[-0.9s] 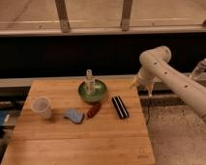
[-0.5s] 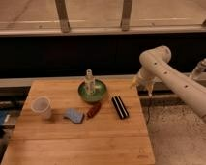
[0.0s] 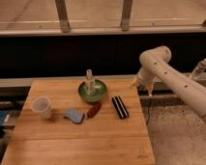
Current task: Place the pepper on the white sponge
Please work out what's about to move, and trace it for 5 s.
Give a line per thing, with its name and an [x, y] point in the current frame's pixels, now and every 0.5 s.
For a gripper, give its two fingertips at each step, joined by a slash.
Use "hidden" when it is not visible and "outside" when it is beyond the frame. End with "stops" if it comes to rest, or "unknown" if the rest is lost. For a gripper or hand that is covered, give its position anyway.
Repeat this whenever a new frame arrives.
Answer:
robot's right gripper: [130, 87]/[148, 91] [130, 87]/[148, 91] [130, 87]/[148, 91] [130, 87]/[148, 91] [118, 86]/[135, 87] [100, 87]/[117, 87] [101, 87]/[118, 87] [101, 98]/[118, 98] [92, 106]/[109, 105] [87, 109]/[103, 107] [84, 109]/[100, 107]

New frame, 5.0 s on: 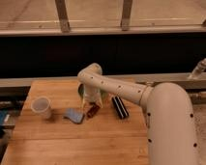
dark red pepper: [94, 110] [94, 110] [94, 110] [96, 108] [98, 99] [90, 102] [83, 105] [74, 109] [74, 112] [73, 114] [74, 114]
robot's right gripper: [84, 109]/[100, 107] [85, 111]/[100, 109] [91, 110]/[96, 110] [95, 107]/[96, 107] [98, 98]/[99, 97] [92, 100]/[94, 99] [83, 103]/[84, 103] [72, 107]/[74, 107] [71, 112]/[73, 111] [70, 113]/[73, 112] [65, 115]/[80, 109]

